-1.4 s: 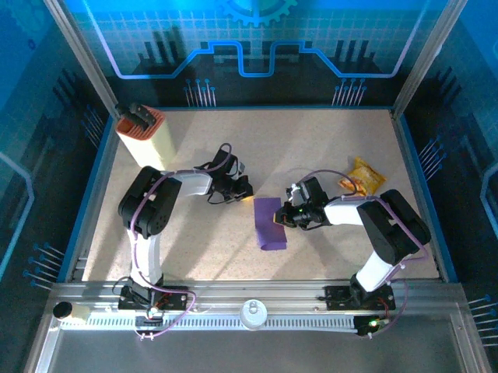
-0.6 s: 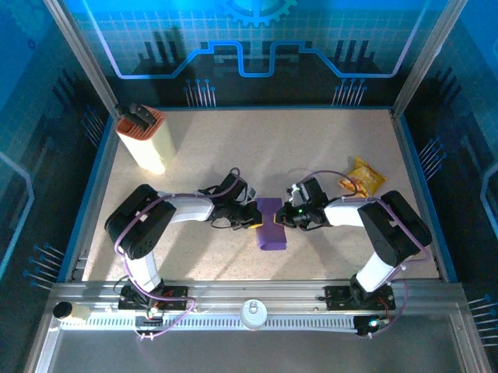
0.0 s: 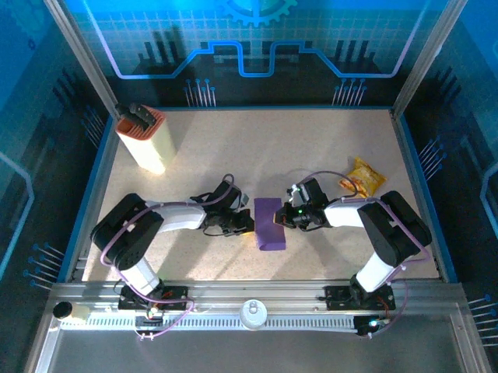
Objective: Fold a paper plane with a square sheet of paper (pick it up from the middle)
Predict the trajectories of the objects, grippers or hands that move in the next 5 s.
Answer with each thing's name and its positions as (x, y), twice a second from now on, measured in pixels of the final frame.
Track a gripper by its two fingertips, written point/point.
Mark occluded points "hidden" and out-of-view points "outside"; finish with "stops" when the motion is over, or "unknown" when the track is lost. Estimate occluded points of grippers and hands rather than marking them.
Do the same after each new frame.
robot's left gripper: (254, 230)/(254, 230) (264, 234)/(264, 234) (250, 245)/(250, 245) (264, 225)/(264, 225) (254, 235)/(254, 235) (260, 230)/(260, 230) (257, 242)/(257, 242) (261, 235)/(261, 235) (261, 246)/(261, 246) (252, 254)/(252, 254) (266, 244)/(266, 244)

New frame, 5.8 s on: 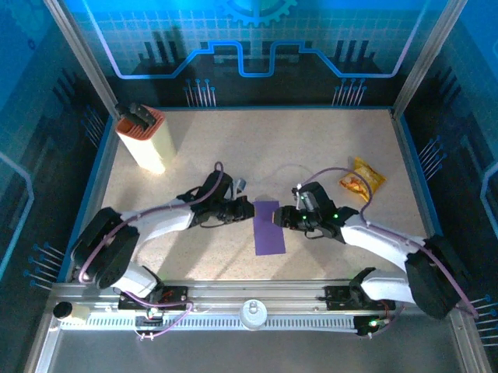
robot's left gripper: (256, 214)/(256, 214) (262, 200)/(263, 199) (259, 208)/(259, 208) (259, 208)/(259, 208) (259, 208)/(260, 208) (259, 208)/(260, 208) (260, 198)/(268, 198) (259, 233)/(275, 246) (262, 237)/(276, 256) (267, 239)/(277, 255) (272, 239)/(278, 249)
robot's right gripper: (275, 218)/(286, 220) (279, 241)/(290, 244) (278, 245)/(289, 250) (275, 244)/(285, 249) (273, 233)/(277, 236) (275, 227)/(276, 227) (274, 222)/(275, 223) stops

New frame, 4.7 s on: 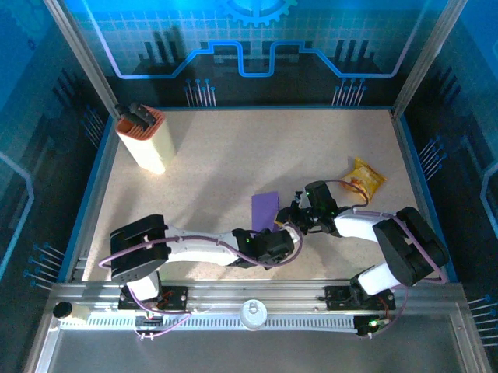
robot's left gripper: (270, 239)/(279, 252) (271, 238)/(277, 248) (272, 240)/(276, 246) (273, 243)/(273, 243) (277, 232)/(277, 232) (280, 230)/(280, 230) (277, 231)/(278, 231) (274, 232)/(277, 234) (272, 231)/(278, 234) (270, 227)/(275, 230) (270, 227)/(276, 230)
robot's right gripper: (275, 220)/(276, 221) (275, 220)/(276, 222) (275, 220)/(276, 222) (276, 218)/(281, 222) (303, 216)/(311, 222) (296, 229)/(301, 232) (283, 233)/(284, 233) stops

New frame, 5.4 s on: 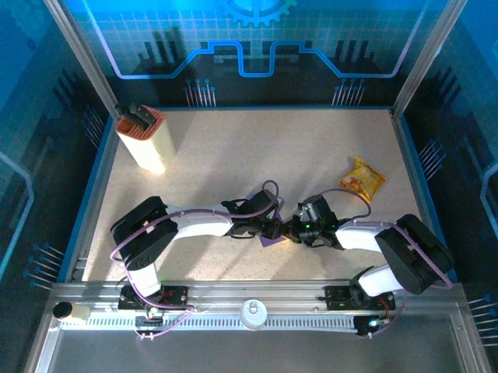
robot's left gripper: (274, 228)/(279, 230) (275, 228)/(278, 229) (277, 229)/(279, 230) (271, 227)/(272, 227) (267, 225)/(267, 225) (262, 223)/(263, 224) stops

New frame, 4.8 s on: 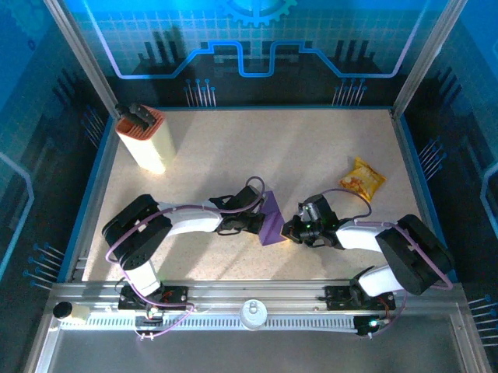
robot's right gripper: (282, 233)/(282, 233) (282, 233)/(282, 233) (282, 233)/(282, 233) (281, 232)/(283, 233) (272, 216)/(272, 216) (268, 219)/(269, 219) (271, 224)/(271, 224) (277, 219)/(277, 219) (283, 215)/(283, 216) (276, 208)/(276, 208) (275, 223)/(275, 223)

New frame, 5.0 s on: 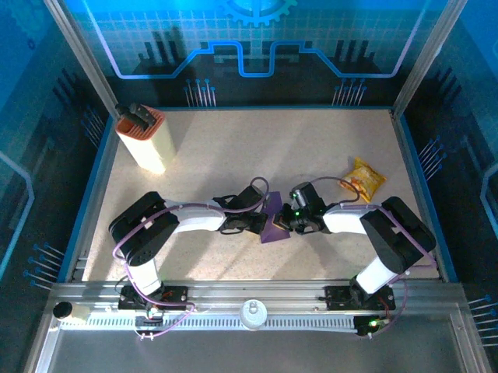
robot's left gripper: (261, 223)/(262, 224) (253, 220)/(263, 223) (269, 225)/(270, 225) (272, 234)/(273, 234) (273, 235)/(273, 235) (268, 240)/(268, 240) (271, 232)/(271, 232) (272, 234)/(272, 234) (268, 238)/(268, 238) (264, 242)/(264, 242) (259, 247)/(259, 247)

